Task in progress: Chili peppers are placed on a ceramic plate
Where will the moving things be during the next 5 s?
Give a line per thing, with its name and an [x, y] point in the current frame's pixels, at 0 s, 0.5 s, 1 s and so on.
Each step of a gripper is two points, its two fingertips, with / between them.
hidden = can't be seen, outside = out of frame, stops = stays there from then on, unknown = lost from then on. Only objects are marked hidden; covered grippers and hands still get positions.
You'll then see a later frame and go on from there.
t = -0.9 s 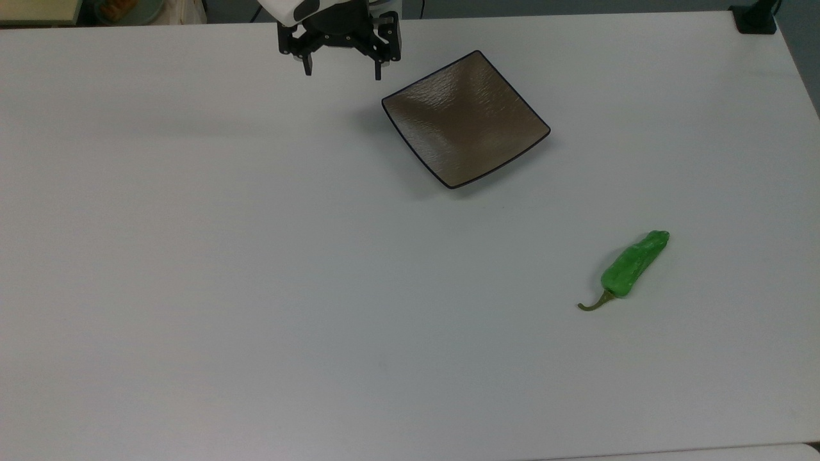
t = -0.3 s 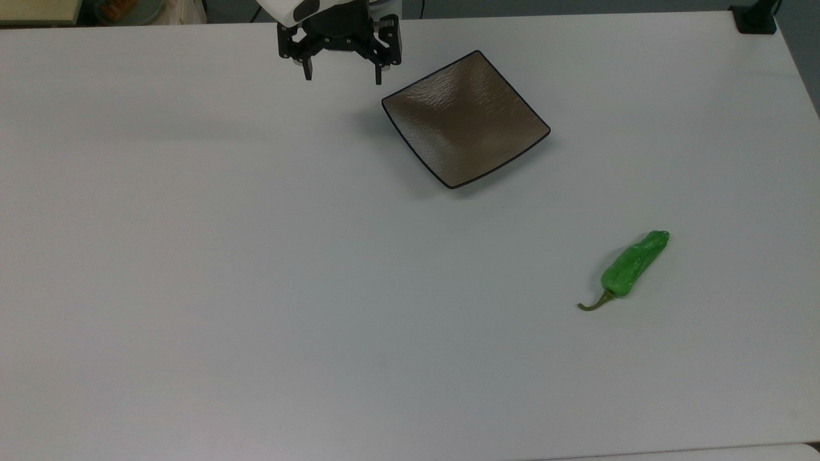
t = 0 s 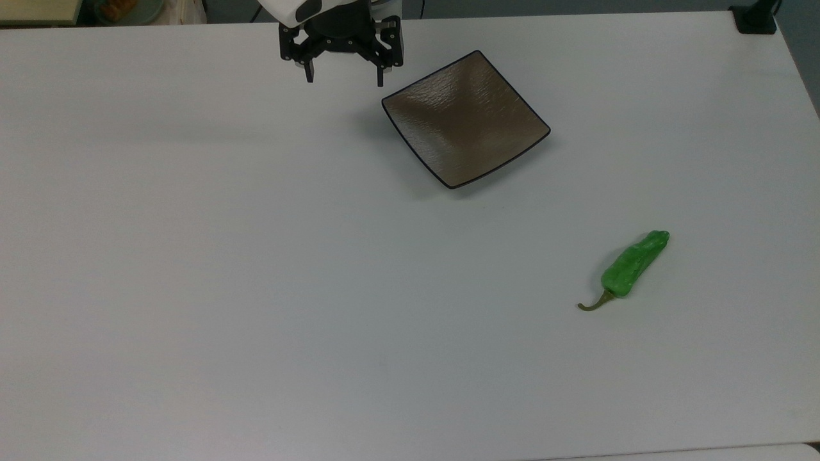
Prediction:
green chili pepper: [632, 266] [632, 266] [632, 266] [632, 266] [632, 266] [632, 266] [632, 266] [624, 263] [621, 261] [624, 260] [616, 239]
black two-finger gripper: [310, 82]/[381, 86] [360, 96]/[430, 103] [448, 127]/[516, 140] [535, 168]/[601, 187] [583, 204]/[645, 228] [593, 232]/[650, 259] [592, 245]/[646, 272] [604, 255]/[635, 272] [610, 256]/[632, 271] [612, 255]/[635, 270] [604, 236]/[629, 248]

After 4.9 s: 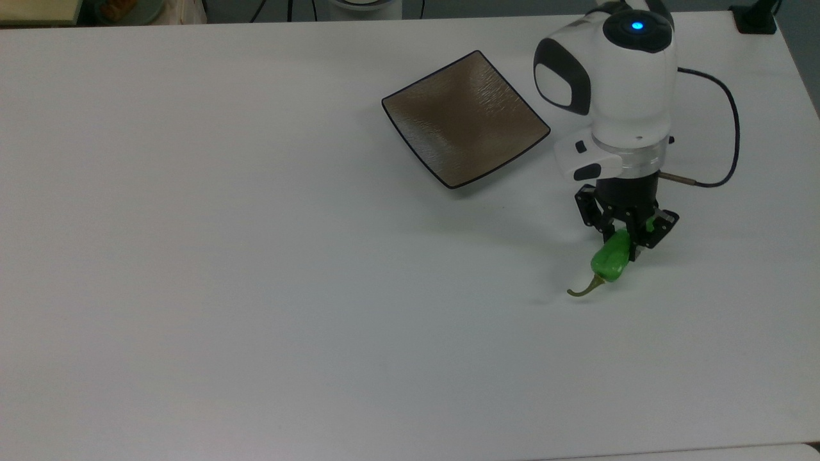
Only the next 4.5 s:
green chili pepper: [619, 250] [602, 193] [564, 129] [521, 124] [485, 123] [463, 130] [457, 130] stops
black two-finger gripper: [607, 247]/[632, 260] [592, 188]/[619, 199] [551, 124]/[578, 129] [509, 118]/[536, 120] [472, 111]/[512, 111] [435, 103]/[499, 101] [365, 91]/[431, 87] [304, 75]/[375, 73] [301, 71]/[373, 70] [306, 76]/[378, 74]

